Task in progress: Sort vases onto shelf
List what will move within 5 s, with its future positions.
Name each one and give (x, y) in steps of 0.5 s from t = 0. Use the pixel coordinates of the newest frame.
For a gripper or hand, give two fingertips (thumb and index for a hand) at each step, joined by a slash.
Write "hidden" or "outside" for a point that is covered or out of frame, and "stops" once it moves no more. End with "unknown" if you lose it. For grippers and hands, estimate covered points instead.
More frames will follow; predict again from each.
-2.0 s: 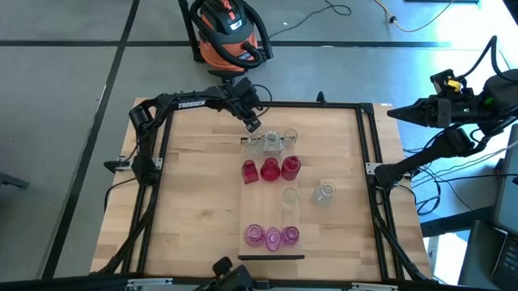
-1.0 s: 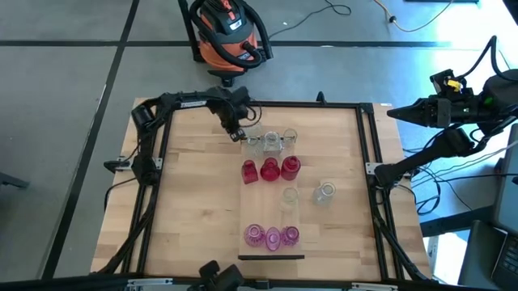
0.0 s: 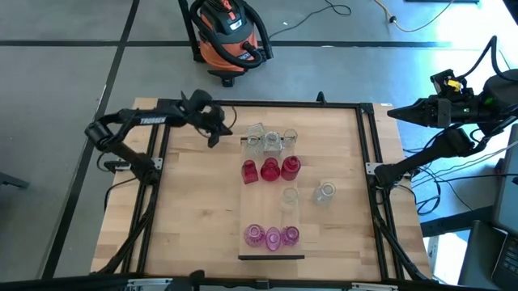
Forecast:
robot's left gripper: (232, 134)/(232, 134) (242, 134)/(243, 139) (243, 132)/(244, 137) (244, 133)/(245, 138) (246, 137)/(247, 143) (248, 131)/(249, 139) (250, 128)/(251, 136) (250, 130)/(251, 137) (251, 128)/(252, 136) (252, 129)/(252, 134) (246, 128)/(247, 131)

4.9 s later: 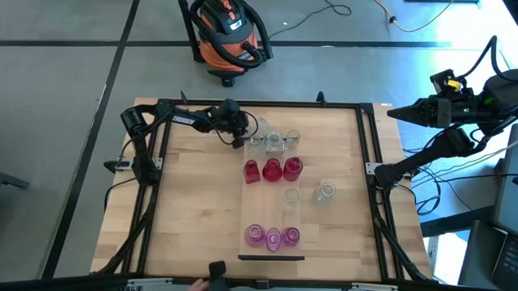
clear square glass vase: (258, 129) (250, 117) (249, 111) (250, 111) stops
human hand: (209, 283)/(201, 280) (197, 286)/(190, 283) outside outside outside (212, 283)/(215, 272) (216, 285)/(219, 274) (219, 286)/(222, 274) stops
robot's left gripper: (248, 128)/(249, 131) (242, 130)/(242, 130) (232, 126)/(232, 126) (234, 105)/(236, 108) (237, 107)/(241, 109) (240, 108)/(244, 110) (240, 111)/(245, 117) stops

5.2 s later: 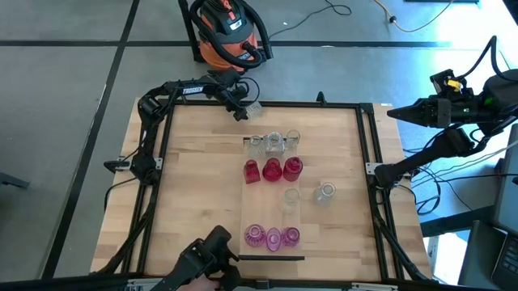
clear square glass vase: (253, 112) (253, 112) (248, 111) (232, 117) (218, 127) (206, 153) (195, 178) (194, 190) (197, 197) (199, 201) (200, 203)
robot's left gripper: (244, 113)/(248, 119) (244, 114)/(247, 118) (241, 117)/(243, 120) (231, 117)/(233, 120) (206, 126)/(208, 130) (197, 159)/(200, 164) (185, 179)/(187, 184) (186, 187)/(189, 193) (189, 191)/(192, 197) (191, 188)/(196, 198) (204, 174)/(210, 181)
robot's right gripper: (384, 115)/(383, 114) (384, 115)/(383, 114) (384, 115)/(383, 114) (384, 115)/(383, 114) (384, 115)/(383, 114) (384, 115)/(383, 114) (384, 115)/(383, 114) (387, 125)/(385, 126) (387, 129)/(385, 129) (379, 112)/(379, 111) (327, 124)/(332, 117)

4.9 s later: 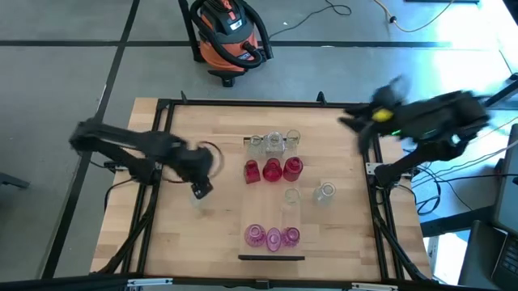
clear square glass vase: (200, 203) (200, 203) (200, 203) (200, 203) (200, 203) hidden hidden hidden hidden (219, 183) hidden
robot's left gripper: (201, 180)/(206, 188) (199, 198)/(205, 203) (181, 204)/(187, 210) (185, 198)/(192, 206) (193, 193)/(206, 204) (193, 195)/(206, 205) (191, 198)/(201, 206) (186, 193)/(194, 202) (190, 189)/(197, 194) (224, 179)/(225, 192) (250, 188)/(249, 204)
robot's right gripper: (343, 117)/(347, 111) (313, 119)/(319, 112) (320, 109)/(327, 104) (320, 106)/(327, 102) (317, 113)/(323, 109) (316, 115)/(322, 111) (316, 115)/(322, 110) (316, 115)/(323, 110) (318, 115)/(325, 110) (320, 118)/(326, 113) (320, 121)/(326, 115)

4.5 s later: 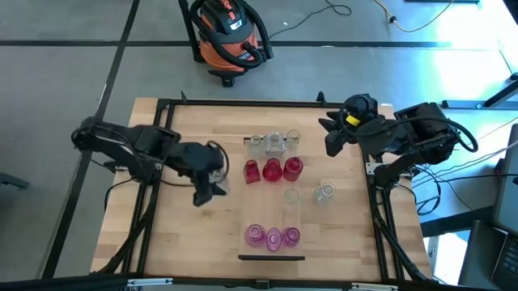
clear square glass vase: (219, 183) hidden hidden hidden hidden (253, 198) stops
robot's left gripper: (224, 179)/(225, 192) (250, 188)/(249, 204) (260, 195)/(260, 210) (260, 193)/(260, 212) (257, 186)/(258, 204) (248, 177)/(251, 194) (214, 188)/(215, 200) (192, 175)/(195, 182) (189, 171)/(191, 177) (189, 169)/(192, 175) (191, 159)/(195, 165)
robot's right gripper: (320, 118)/(326, 113) (320, 121)/(326, 115) (320, 124)/(326, 117) (320, 125)/(325, 118) (319, 125)/(325, 119) (316, 142)/(320, 134) (320, 165)/(326, 160) (332, 184)/(338, 182) (329, 191)/(336, 190) (326, 190)/(326, 190) (326, 193)/(326, 193)

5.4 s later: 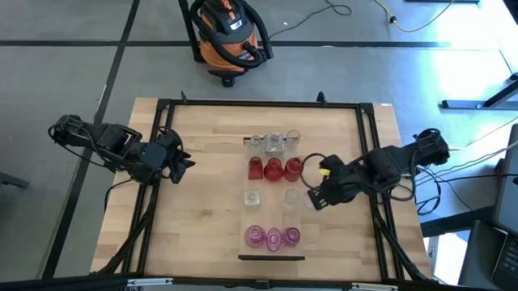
clear wide glass vase: (313, 200) (299, 200) (289, 199) (291, 200) (291, 200) (288, 202) (287, 202) (287, 202) stops
clear slim glass vase: (291, 200) (278, 201) (265, 203) (265, 203) (265, 203) (268, 203) (268, 203) (267, 204) (267, 211) stops
robot's left gripper: (192, 157)/(196, 164) (192, 160)/(196, 166) (192, 160)/(196, 167) (210, 184)/(211, 190) (231, 197)/(231, 201) (241, 202)/(241, 204) stops
robot's right gripper: (321, 193)/(322, 193) (306, 194)/(307, 194) (296, 195)/(297, 194) (298, 194)/(299, 194) (298, 193)/(298, 193) (295, 195)/(295, 195) (294, 193)/(295, 192) (294, 195)/(296, 194) (292, 195)/(293, 194) (288, 200)/(293, 196) (290, 192)/(298, 186)

